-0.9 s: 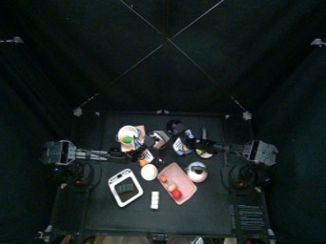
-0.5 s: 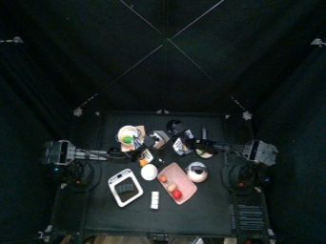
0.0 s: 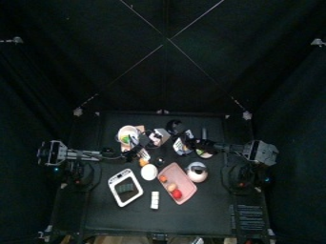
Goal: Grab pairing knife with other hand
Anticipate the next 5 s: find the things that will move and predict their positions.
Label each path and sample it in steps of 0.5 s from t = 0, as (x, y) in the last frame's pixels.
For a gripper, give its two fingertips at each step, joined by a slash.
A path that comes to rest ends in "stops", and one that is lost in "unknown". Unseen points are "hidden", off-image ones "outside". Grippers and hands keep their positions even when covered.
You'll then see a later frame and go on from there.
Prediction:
paring knife with black handle: (155, 145) (146, 147) (150, 158) (150, 167) (149, 167) (149, 168) (149, 171) stops
robot's left gripper: (151, 142)/(155, 147) (142, 147)/(145, 152) (142, 157)/(143, 163) (141, 164)/(141, 171) (141, 164)/(141, 170) (141, 165)/(140, 171) (140, 170)/(139, 176) stops
robot's right gripper: (169, 139)/(170, 139) (169, 139)/(170, 138) (167, 143)/(168, 142) (168, 156)/(168, 155) (167, 163)/(167, 163) (166, 171)/(166, 170) (161, 175)/(162, 172) (157, 179)/(159, 170) (155, 179)/(157, 170) (153, 178)/(156, 170) (164, 165)/(170, 160)

